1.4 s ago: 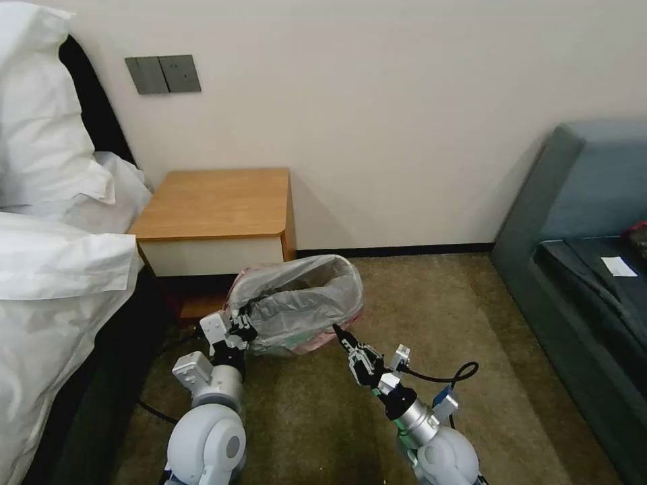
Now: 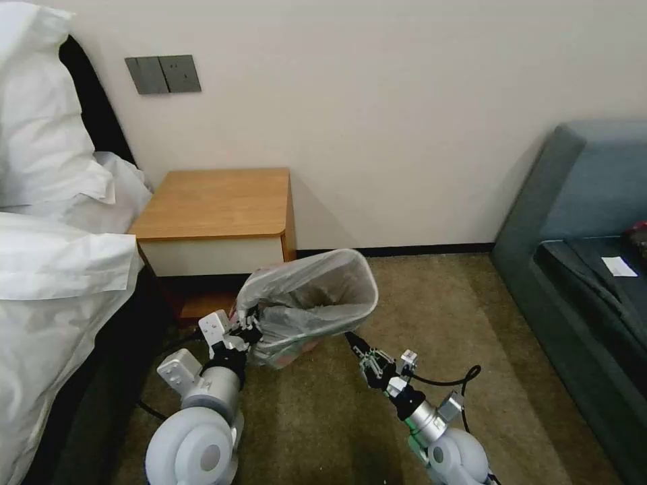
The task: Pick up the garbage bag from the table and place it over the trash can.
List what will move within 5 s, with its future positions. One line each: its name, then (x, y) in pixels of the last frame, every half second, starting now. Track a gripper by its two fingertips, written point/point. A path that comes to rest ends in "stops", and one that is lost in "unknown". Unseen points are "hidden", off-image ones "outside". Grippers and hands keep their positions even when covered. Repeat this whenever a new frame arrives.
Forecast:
translucent garbage bag: (302, 304) (293, 308) (285, 312) (277, 316) (273, 319) (273, 320) (274, 326) (275, 333) (276, 335) stops
green trash can: (302, 307) (294, 311) (288, 316) (282, 320) (279, 325) (280, 325) (282, 330) (284, 338) (285, 340) stops
robot's left gripper: (254, 305)/(256, 304) (246, 306)/(247, 305) (239, 307)/(241, 306) (232, 308)/(234, 308) (233, 311)/(235, 311) (237, 306)/(239, 306) (238, 312)/(240, 312) (238, 322)/(241, 322) (242, 322)/(244, 322) stops
robot's right gripper: (351, 334)/(349, 335) (386, 330)/(370, 343) (389, 269)/(362, 288) (347, 283)/(344, 287) (323, 301)/(323, 301) (300, 314)/(300, 314) (288, 322)/(288, 322) (284, 324)/(284, 324) (280, 329)/(280, 329) stops

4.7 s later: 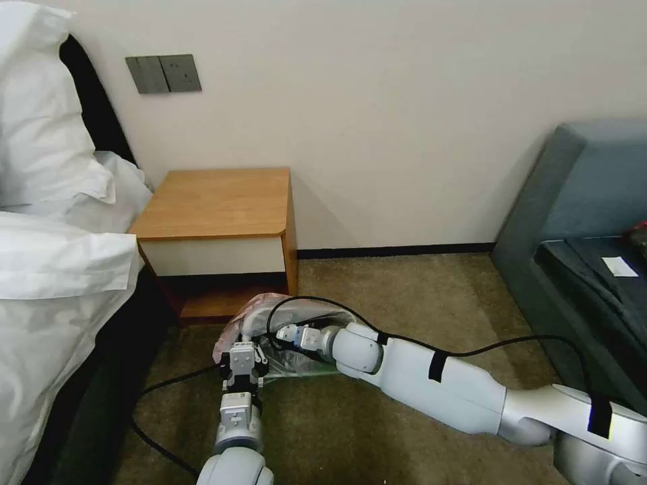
translucent garbage bag: (282, 337) (277, 335) (276, 335) (303, 365) (310, 379) (313, 378) (315, 376) (315, 367) stops
green trash can: (291, 344) (286, 341) (284, 339) (306, 368) (313, 381) (316, 379) (316, 378) (316, 373) stops
robot's left gripper: (248, 325)/(250, 325) (242, 323)/(244, 323) (240, 327)/(242, 326) (256, 352)/(257, 352) (266, 364)/(267, 364) (268, 366)/(269, 366) (264, 366)/(273, 365) (251, 362)/(283, 357) (242, 349)/(283, 342) (222, 308)/(266, 302) (226, 306)/(265, 302)
robot's right gripper: (276, 329)/(276, 329) (272, 328)/(272, 329) (285, 315)/(285, 316) (324, 295)/(324, 295) (334, 290)/(316, 303) (372, 286)/(330, 302) (379, 288)/(334, 301) (378, 288)/(333, 302) (383, 286)/(338, 298) (403, 294)/(358, 302) (409, 296)/(363, 303)

